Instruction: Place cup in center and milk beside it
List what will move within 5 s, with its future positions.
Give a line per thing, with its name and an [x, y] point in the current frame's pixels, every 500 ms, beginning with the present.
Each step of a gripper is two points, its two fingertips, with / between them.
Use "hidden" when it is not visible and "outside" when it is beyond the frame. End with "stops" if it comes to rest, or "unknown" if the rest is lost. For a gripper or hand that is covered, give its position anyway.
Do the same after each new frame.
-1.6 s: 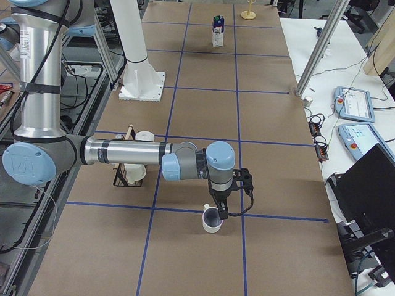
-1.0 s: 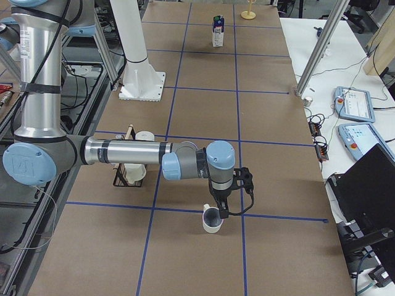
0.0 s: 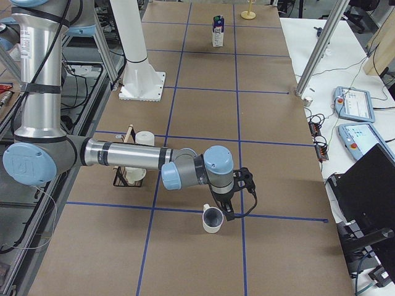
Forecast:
white cup with dark interior: [212, 220] [212, 220] [212, 220] [212, 218] [216, 208] [226, 187] [234, 154] [238, 124] [227, 108] [218, 94] [216, 92]
robot's right gripper: [223, 194]/[230, 215] [217, 215]/[223, 237] [214, 217]/[219, 235] [214, 221]/[216, 227] [217, 221]/[218, 223] [228, 195]/[229, 196] [236, 159]/[236, 160] [237, 123]/[237, 124] [225, 105]/[225, 105] [213, 94]/[213, 95] [208, 89]/[208, 89]

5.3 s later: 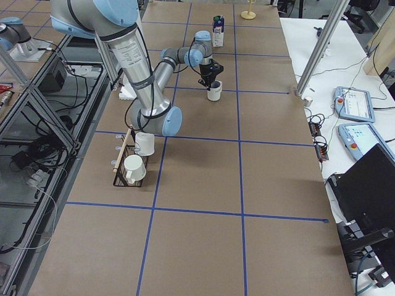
robot's left gripper: outside outside outside [227, 3]/[229, 6] [221, 12]/[223, 16] [219, 17]/[220, 22] [218, 17]/[219, 22] [217, 18]/[218, 22] [219, 19]/[220, 23] stops
robot's right gripper: [210, 91]/[209, 91] [215, 81]/[210, 86] [226, 72]/[219, 82] [243, 97]/[242, 111] [254, 136]/[260, 153] [250, 154]/[257, 173] [250, 156]/[257, 175] stops

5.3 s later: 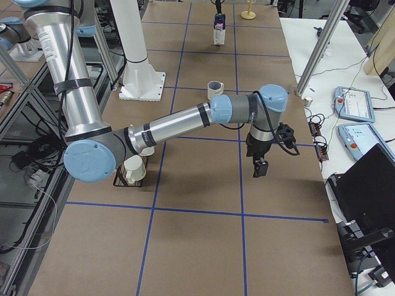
blue and white milk carton: [219, 30] [222, 32] [225, 36] [220, 49] [215, 60] [212, 67] [211, 70] stops
robot's left gripper: [221, 19]/[221, 21] [224, 17]/[224, 18] [227, 22]/[228, 24] [222, 37]/[222, 40] [218, 47]/[219, 50] [214, 55]/[215, 59] [215, 59]/[215, 62] [215, 58]/[215, 63] [222, 44]/[221, 51] [234, 21]/[232, 29] [240, 7]/[237, 15]
robot's right gripper: [249, 158]/[256, 177] [248, 160]/[254, 179] [240, 170]/[245, 190] [237, 173]/[241, 193] [237, 173]/[241, 194] [237, 174]/[240, 194] [237, 174]/[240, 194] [237, 173]/[240, 194] [237, 173]/[240, 194] [233, 176]/[236, 196] [231, 177]/[234, 198]

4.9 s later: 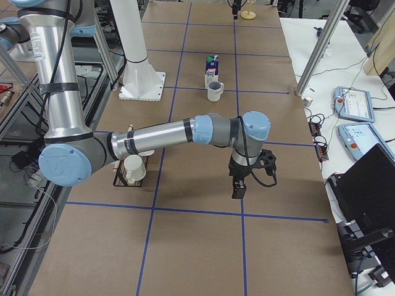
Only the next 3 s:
robot's left gripper: [240, 8]/[237, 16] outside/[237, 5] outside outside outside/[217, 0] stops
robot's right gripper: [231, 177]/[234, 198] [230, 179]/[232, 200] [225, 182]/[227, 203] [220, 187]/[221, 208] stops

